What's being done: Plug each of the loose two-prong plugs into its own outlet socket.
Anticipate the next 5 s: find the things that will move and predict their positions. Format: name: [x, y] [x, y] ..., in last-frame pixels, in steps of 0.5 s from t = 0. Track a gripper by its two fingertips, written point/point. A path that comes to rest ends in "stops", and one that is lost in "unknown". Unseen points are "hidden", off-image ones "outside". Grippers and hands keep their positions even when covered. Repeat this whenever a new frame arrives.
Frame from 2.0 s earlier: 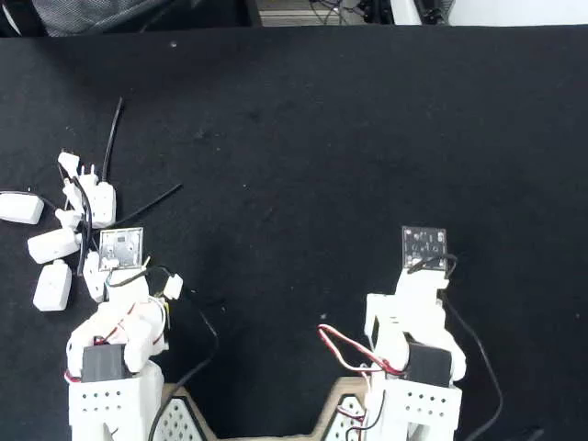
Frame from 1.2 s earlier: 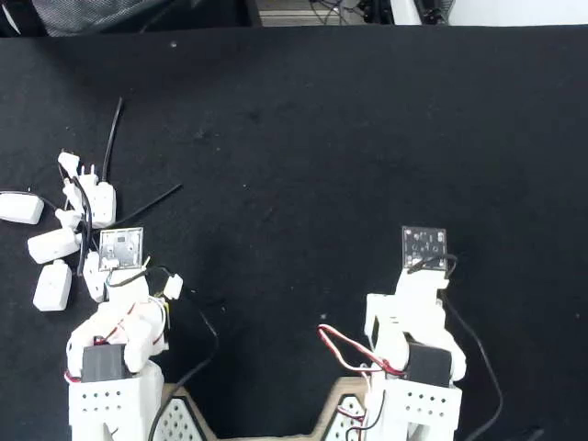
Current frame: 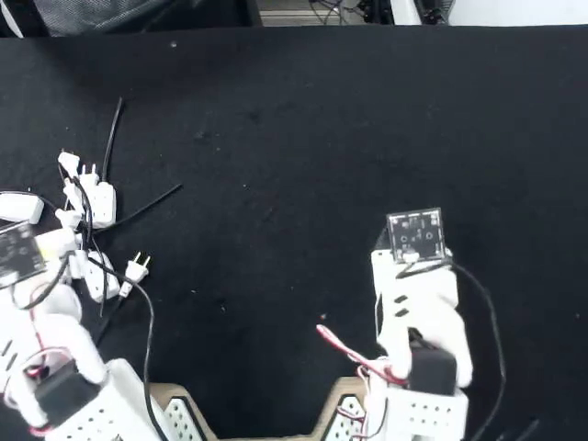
white outlet socket with black cord: hidden [52, 286] [52, 286] [52, 286] hidden hidden hidden hidden hidden [208, 220] [169, 235]
white outlet socket with black cord: [53, 245] [53, 245] [53, 245] [53, 245] [51, 239] [50, 193] [54, 253] stops
white two-prong plug with black cord: [68, 218] [68, 218] [68, 218] [68, 218] [65, 213] [39, 175] [71, 214] hidden hidden [71, 214] hidden
white two-prong plug with black cord: [73, 194] [73, 194] [73, 194] [73, 194] [70, 194] [75, 181] [66, 182] hidden hidden [66, 182] [66, 182]
left gripper: [44, 268]/[61, 259] [18, 262]/[53, 250] [29, 274]/[72, 263] [33, 277]/[72, 268] [33, 274]/[61, 266] [7, 248]/[33, 243] outside [138, 184]/[167, 187] [164, 197]/[192, 207] [191, 210]/[216, 226] [152, 226]/[175, 245]
right gripper: [385, 228]/[397, 226] [360, 223]/[380, 213] [338, 220]/[358, 211] [331, 239]/[345, 232] [327, 252]/[340, 245] [328, 246]/[340, 241] [328, 246]/[340, 241] [375, 234]/[387, 234] stops

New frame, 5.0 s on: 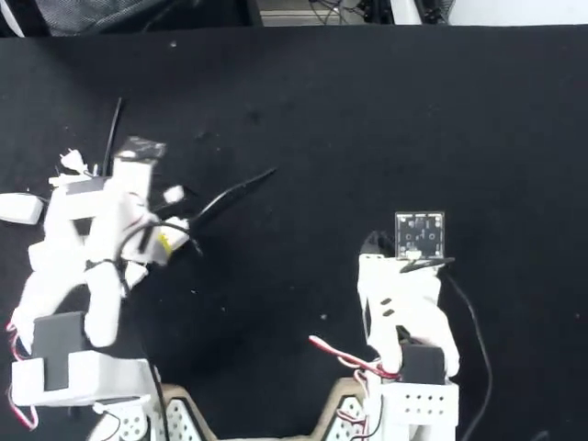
white outlet socket with black cord: [169, 235] [229, 219] [229, 219] [229, 219] [239, 223] [252, 227] [266, 232] [285, 236] [306, 240] [309, 242] [301, 242]
white outlet socket with black cord: [54, 253] [54, 253] [54, 253] hidden hidden hidden [26, 236] stops
white outlet socket with black cord: hidden [101, 277] hidden hidden hidden hidden [53, 279] stops
white two-prong plug with black cord: [135, 274] hidden hidden hidden hidden hidden [73, 245] stops
white two-prong plug with black cord: hidden [71, 214] [71, 214] hidden hidden hidden [59, 212] stops
left gripper: [152, 226]/[175, 245] [216, 208]/[245, 231] [143, 241]/[173, 264] [71, 242]/[96, 249] [105, 237]/[126, 240] [165, 232]/[183, 236] [225, 228]/[240, 232] [256, 223]/[270, 228] [281, 218]/[294, 223] [278, 221]/[292, 225] [257, 230]/[274, 232]

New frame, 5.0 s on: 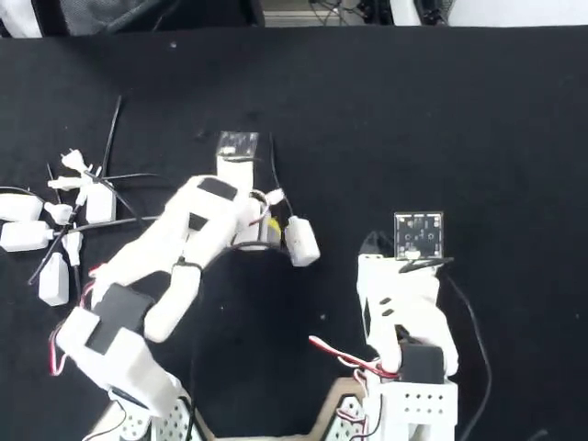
white outlet socket with black cord: [301, 242] [313, 240] [309, 238] [298, 232] [275, 222] [248, 199] [236, 187] [232, 184] [228, 180] [222, 175] [220, 174]
left gripper: [257, 230]/[274, 232] [268, 228]/[294, 230] [288, 229]/[322, 234] [279, 228]/[309, 233] [254, 220]/[277, 221] [220, 201]/[241, 198] [198, 186]/[224, 178] [206, 179]/[230, 184] [214, 177]/[233, 191] [211, 175]/[226, 189] [168, 154]/[187, 152]

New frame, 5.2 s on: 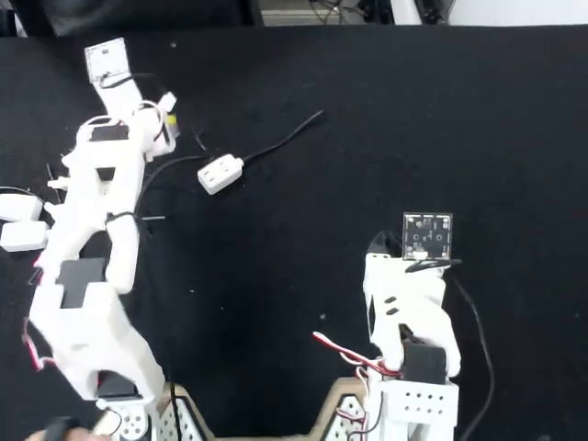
white outlet socket with black cord: [220, 174] [223, 180] [232, 193] [241, 203] [239, 203] [237, 204] [234, 224] [234, 258] [232, 264] [232, 264] [260, 266]
left gripper: [147, 143]/[168, 134] [175, 165]/[192, 161] [203, 189]/[216, 191] [214, 198]/[232, 202] [215, 195]/[247, 200] [221, 201]/[254, 206] [220, 220]/[250, 224] [220, 253]/[250, 256] [204, 234]/[236, 239] [185, 238]/[214, 241] [216, 263]/[238, 266]

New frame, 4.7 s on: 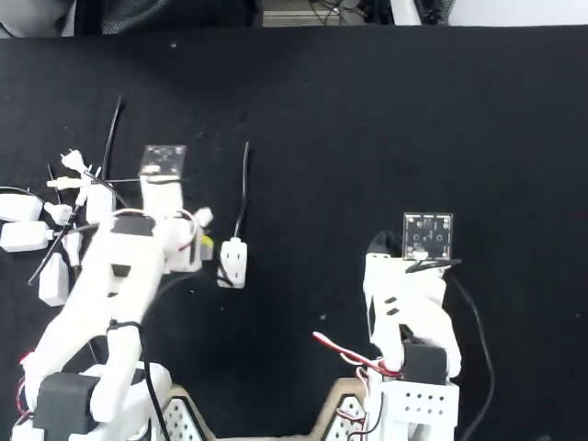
white outlet socket with black cord: [232, 264] [278, 268] stops
left gripper: [178, 252]/[204, 253] [241, 270]/[260, 275] [219, 220]/[241, 218] [227, 220]/[247, 210] [229, 220]/[248, 209] [227, 219]/[246, 207] [225, 219]/[243, 206] [219, 230]/[236, 219] [225, 224]/[243, 215] [237, 226]/[251, 216] [224, 237]/[237, 228]

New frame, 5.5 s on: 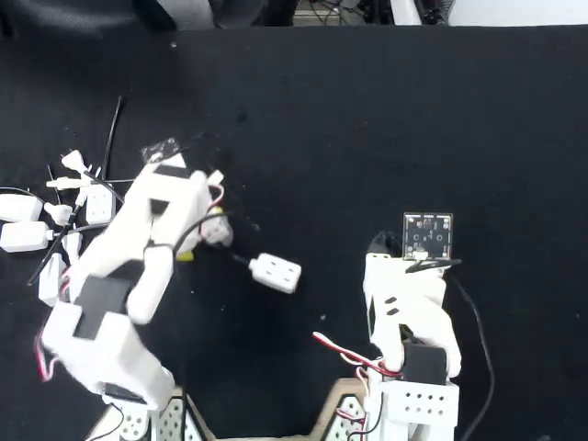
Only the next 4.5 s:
white outlet socket with black cord: [276, 273] [277, 271] [280, 263] [277, 238] stops
left gripper: [211, 247]/[223, 241] [230, 259]/[242, 261] [246, 265]/[260, 273] [243, 248]/[258, 254] [198, 231]/[219, 241] [82, 246]/[109, 252] [44, 243]/[72, 255] [30, 235]/[57, 255] [23, 230]/[46, 253] [24, 230]/[42, 250]

